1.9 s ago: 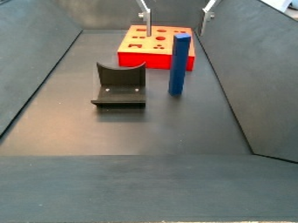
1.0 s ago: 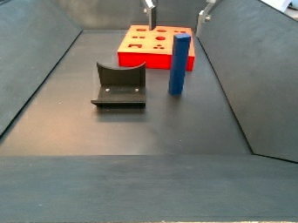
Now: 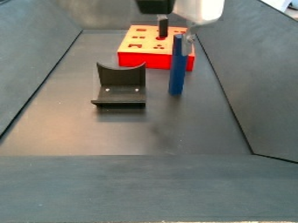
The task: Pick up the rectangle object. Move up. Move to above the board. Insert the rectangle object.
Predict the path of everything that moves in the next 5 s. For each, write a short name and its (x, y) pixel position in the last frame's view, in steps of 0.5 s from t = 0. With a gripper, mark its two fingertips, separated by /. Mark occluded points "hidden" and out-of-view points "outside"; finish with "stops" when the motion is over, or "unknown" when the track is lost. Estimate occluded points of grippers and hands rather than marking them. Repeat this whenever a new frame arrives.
blue rectangular peg: (179, 65) (179, 65) (179, 65) (180, 66) (181, 67) (181, 68) (181, 65) (188, 47) (208, 32) (208, 14) (186, 7)
gripper: (164, 39)/(185, 53) (188, 48)/(205, 64) (178, 42)/(194, 58) (172, 49)/(187, 66) (175, 54)/(182, 61) (176, 55)/(182, 63) (175, 54)/(182, 61) (178, 33)/(185, 40) (206, 16)/(217, 22) outside outside

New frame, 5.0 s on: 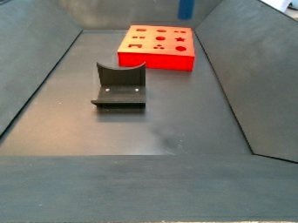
blue rectangular peg: (186, 7) hidden hidden hidden hidden hidden hidden hidden hidden (166, 3) (159, 6)

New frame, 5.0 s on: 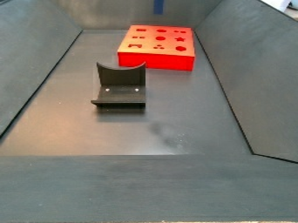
blue rectangular peg: (159, 6) (153, 7) (149, 6) (144, 5) (137, 4) (134, 5) (135, 7) (136, 8) (137, 9) (139, 10) (140, 11)

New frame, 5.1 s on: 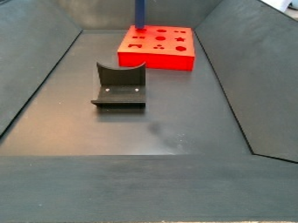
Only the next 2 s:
blue rectangular peg: (140, 11) (140, 11) (141, 12) (142, 14) (143, 16)
gripper: outside outside outside outside/(139, 0) (142, 3)/(141, 6)

